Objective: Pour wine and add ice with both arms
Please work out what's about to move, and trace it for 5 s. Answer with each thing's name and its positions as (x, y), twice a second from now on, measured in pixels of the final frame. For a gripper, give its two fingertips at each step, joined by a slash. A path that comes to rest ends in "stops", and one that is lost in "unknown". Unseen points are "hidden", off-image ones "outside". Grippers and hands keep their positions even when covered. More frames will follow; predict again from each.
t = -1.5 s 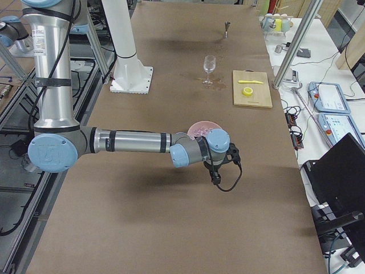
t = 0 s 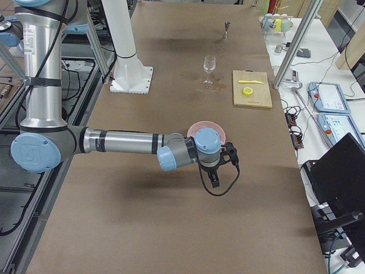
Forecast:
robot's left gripper: outside/(200, 3) outside/(200, 4) outside/(201, 3) outside/(202, 2) (212, 1)/(209, 3) (215, 2)/(213, 5) (218, 7)/(215, 11) (218, 12)/(215, 16) (220, 17)/(217, 22) (220, 22)/(218, 27) (222, 25)/(221, 30)

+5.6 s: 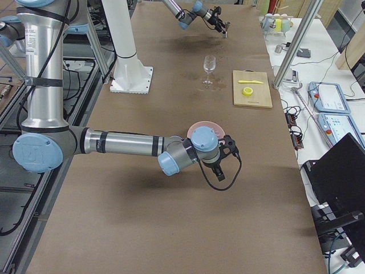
steel jigger: (227, 30) (227, 30) (227, 30) (227, 30) (227, 30) (227, 30) (226, 32) (224, 35) (222, 39) (220, 41) (218, 43)
robot's left gripper: (223, 29)/(222, 34) (224, 29)/(224, 35) (226, 27)/(227, 33) (226, 28)/(227, 34) (227, 30)/(228, 33) (229, 31)/(229, 32) (233, 28)/(233, 30) (233, 31)/(233, 32) (226, 39)/(224, 40) (220, 44)/(218, 47) (221, 45)/(219, 49)
robot's right gripper: (211, 159)/(220, 176) (211, 158)/(221, 175) (211, 158)/(221, 175) (211, 158)/(221, 175) (211, 158)/(221, 175) (212, 156)/(222, 173) (217, 153)/(228, 169) stops

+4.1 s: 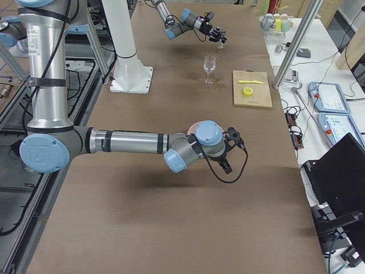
steel jigger: (221, 39) (219, 41) (217, 43) (215, 45) (213, 47) (211, 48) (210, 49) (210, 48) (211, 46) (212, 41) (218, 36)
robot's left gripper: (225, 40)/(223, 42) (220, 45)/(218, 48) (221, 46)/(219, 49) (221, 47)/(219, 51) (218, 50)/(216, 53) (216, 51)/(214, 54) (217, 50)/(214, 54) (217, 48)/(214, 52) (216, 48)/(214, 51) (217, 44)/(215, 48) (221, 37)/(219, 41)
robot's right gripper: (216, 153)/(227, 169) (216, 153)/(227, 169) (216, 153)/(226, 169) (216, 153)/(226, 169) (216, 152)/(226, 168) (216, 152)/(227, 167) (216, 151)/(227, 167) (217, 150)/(228, 166) (218, 149)/(229, 164) (220, 145)/(231, 160) (222, 140)/(232, 155)

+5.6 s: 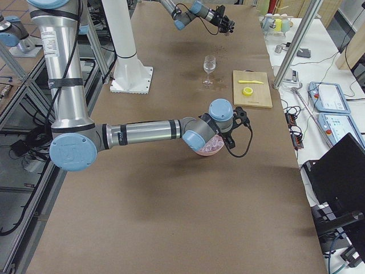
robot's left gripper: (231, 30)/(230, 33) (233, 31)/(232, 33) (234, 29)/(234, 30) (233, 28)/(233, 30) (232, 30)/(232, 32) (230, 31)/(230, 34) (226, 30)/(226, 35) (216, 27)/(216, 32) (207, 26)/(206, 30) (205, 20)/(205, 22) (204, 18)/(205, 21)
robot's right gripper: (221, 130)/(230, 145) (217, 123)/(224, 138) (212, 119)/(217, 133) (211, 118)/(216, 132) (211, 117)/(217, 131) (211, 116)/(217, 129) (211, 116)/(217, 129) (211, 117)/(217, 130) (208, 125)/(213, 138) (203, 131)/(208, 143) (204, 139)/(206, 143)

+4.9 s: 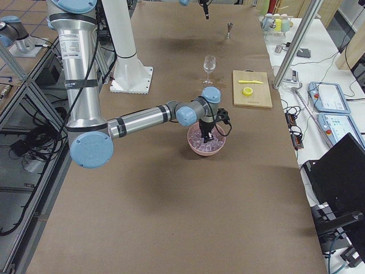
clear ice cube: (212, 142) (212, 142) (212, 142) (212, 142) (212, 142) (212, 142) (212, 142) (212, 142) (213, 129) (214, 110) (208, 85)
robot's right gripper: (203, 138)/(206, 143) (206, 139)/(206, 139) (212, 131)/(212, 131) (211, 134)/(213, 137) (210, 130)/(212, 142) (211, 131)/(209, 143) (213, 132)/(211, 142) (212, 136)/(211, 142) (215, 135)/(214, 138) (214, 109)/(214, 113) (207, 77)/(207, 80)

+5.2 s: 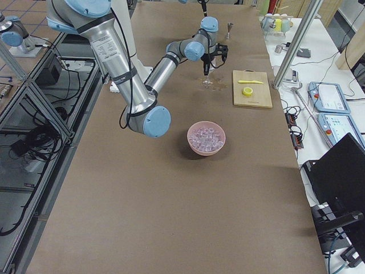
clear ice cube: (206, 75) (208, 70) (210, 65) (211, 59) hidden hidden (209, 67) stops
robot's left gripper: (203, 16)/(203, 18) (204, 7)/(203, 11) (206, 2)/(204, 8) (206, 2)/(204, 8) (205, 2)/(204, 8) (203, 3)/(202, 8) (202, 4)/(201, 9) (201, 4)/(200, 9) (201, 2)/(199, 6) stops
robot's right gripper: (206, 70)/(206, 72) (209, 57)/(209, 60) (212, 54)/(211, 57) (213, 54)/(212, 58) (212, 59)/(212, 70) (216, 99)/(220, 112) (219, 144)/(228, 160) (219, 167)/(227, 185) (218, 169)/(226, 188) (216, 165)/(226, 184) (211, 170)/(220, 189)

